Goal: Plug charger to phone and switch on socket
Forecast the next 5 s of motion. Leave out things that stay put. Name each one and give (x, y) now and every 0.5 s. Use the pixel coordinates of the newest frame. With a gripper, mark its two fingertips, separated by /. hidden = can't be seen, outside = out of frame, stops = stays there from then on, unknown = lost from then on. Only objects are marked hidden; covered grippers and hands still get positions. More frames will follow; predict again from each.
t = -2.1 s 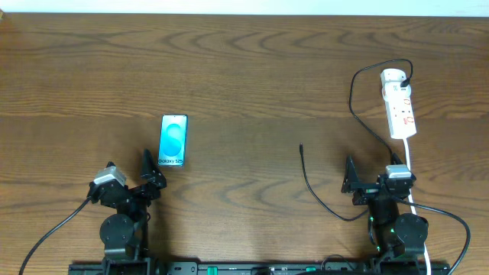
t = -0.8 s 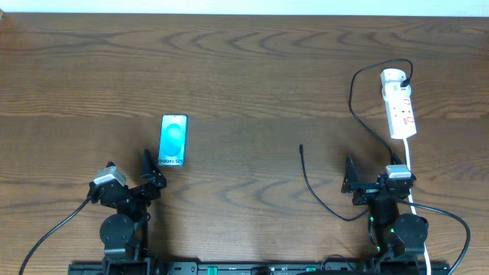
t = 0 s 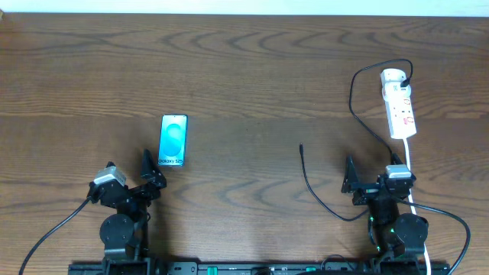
robot's left gripper: (114, 163)/(147, 152) (114, 162)/(147, 152) (107, 151)/(145, 143) (110, 93)/(151, 89) (113, 90)/(155, 87) (115, 95)/(156, 92) (132, 108)/(168, 106) (139, 105)/(177, 103) (144, 117)/(179, 115) (148, 129)/(183, 127) (151, 137)/(185, 135)

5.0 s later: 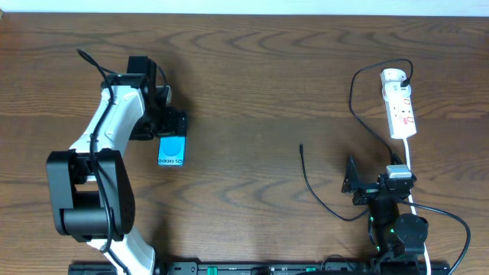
robot's left gripper: (151, 136)/(185, 134) (153, 136)/(187, 135) (158, 132)/(192, 134) (158, 135)/(192, 135) (160, 136)/(193, 137) (159, 132)/(192, 132) (154, 132)/(188, 132) (157, 138)/(189, 137) (159, 138)/(187, 137) stops

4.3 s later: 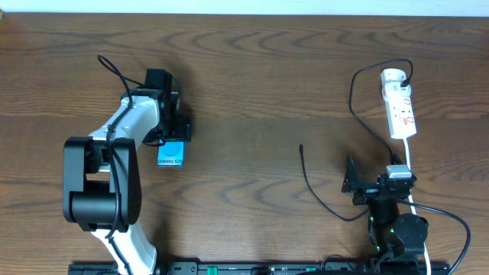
blue Galaxy phone: (172, 140) (172, 140) (172, 141) (173, 138) (176, 113) (209, 109) (229, 105) (222, 103) (202, 121) (186, 137) (180, 143)
robot's left gripper: (160, 138)/(186, 137) (162, 138)/(184, 137) (162, 138)/(184, 137) (161, 138)/(183, 137) (166, 111)/(189, 105) (206, 119)/(214, 96) (231, 114)/(231, 83) (225, 110)/(223, 79) (204, 118)/(209, 93) (168, 149)/(180, 125) (168, 152)/(178, 128)

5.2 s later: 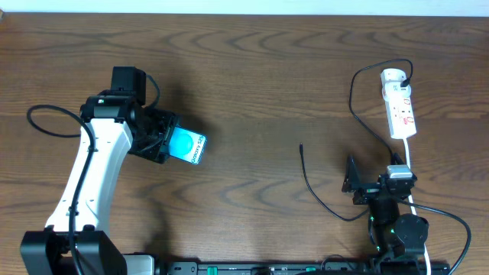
blue Galaxy phone: (180, 143) (180, 143) (180, 142) (179, 142) (176, 142) (183, 143) (186, 141) (188, 140) (192, 139) stops
robot's left gripper: (169, 153)/(177, 128) (170, 154)/(176, 128) (170, 154)/(176, 129) (171, 154)/(176, 129) (167, 154)/(171, 129) (175, 155)/(178, 130) (179, 155)/(179, 130) (182, 155)/(180, 130) (188, 154)/(186, 128) stops
robot's right gripper: (350, 156)/(392, 155) (346, 154)/(384, 152) (324, 97)/(357, 91) (291, 68)/(300, 85) (239, 92)/(247, 108) (214, 109)/(223, 121) (203, 117)/(214, 127) (193, 127)/(204, 134) (186, 136)/(196, 141) stops

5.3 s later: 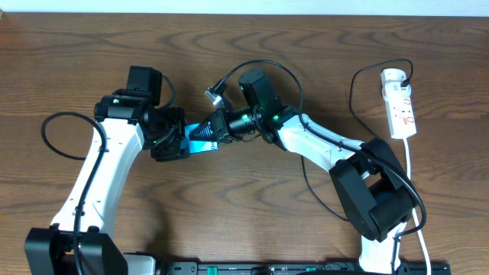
blue Galaxy phone: (193, 138) (193, 138) (193, 137) (193, 137) (193, 130) (206, 116) (222, 100) (230, 77) (220, 57) (204, 58) (196, 61)
robot's left gripper: (188, 154)/(186, 128) (188, 153)/(187, 128) (188, 153)/(187, 128) (188, 153)/(187, 125) (188, 146)/(192, 110) (187, 118)/(195, 84) (182, 105)/(189, 71) (189, 77)/(194, 49) (190, 75)/(194, 48) (189, 75)/(194, 48) (187, 72)/(189, 54)
robot's right gripper: (190, 137)/(193, 138) (191, 137)/(193, 138) (193, 137)/(193, 138) (193, 137)/(193, 137) (193, 132)/(193, 132) (206, 122)/(207, 122) (228, 104)/(228, 105) (234, 74)/(234, 74) (231, 57)/(231, 57) (208, 60)/(208, 60) (200, 64)/(200, 64)

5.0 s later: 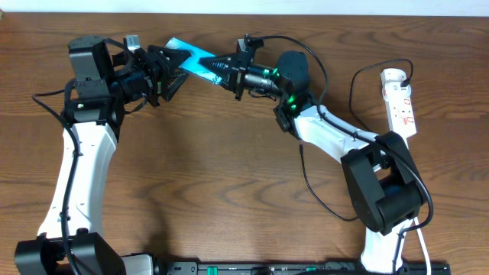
blue Galaxy phone: (196, 61) (189, 66) (188, 66) (186, 66) (185, 66) (184, 66) (186, 66) (186, 73) (173, 89) (174, 96) (194, 96)
robot's left gripper: (187, 72)/(189, 54) (185, 66)/(186, 59) (184, 65)/(185, 59) (184, 65)/(185, 59) (183, 62)/(183, 61) (183, 62)/(183, 61) (182, 62)/(182, 61) (181, 70)/(181, 69) (169, 85)/(169, 84) (170, 91)/(170, 90) (191, 90)/(192, 89)
robot's right gripper: (200, 64)/(200, 64) (194, 69)/(194, 69) (193, 69)/(193, 69) (193, 69)/(193, 69) (191, 69)/(191, 69) (191, 67)/(190, 71) (188, 56)/(188, 86) (217, 57)/(221, 76) (262, 80)/(272, 102) (287, 104)/(317, 118) (297, 125)/(336, 128)

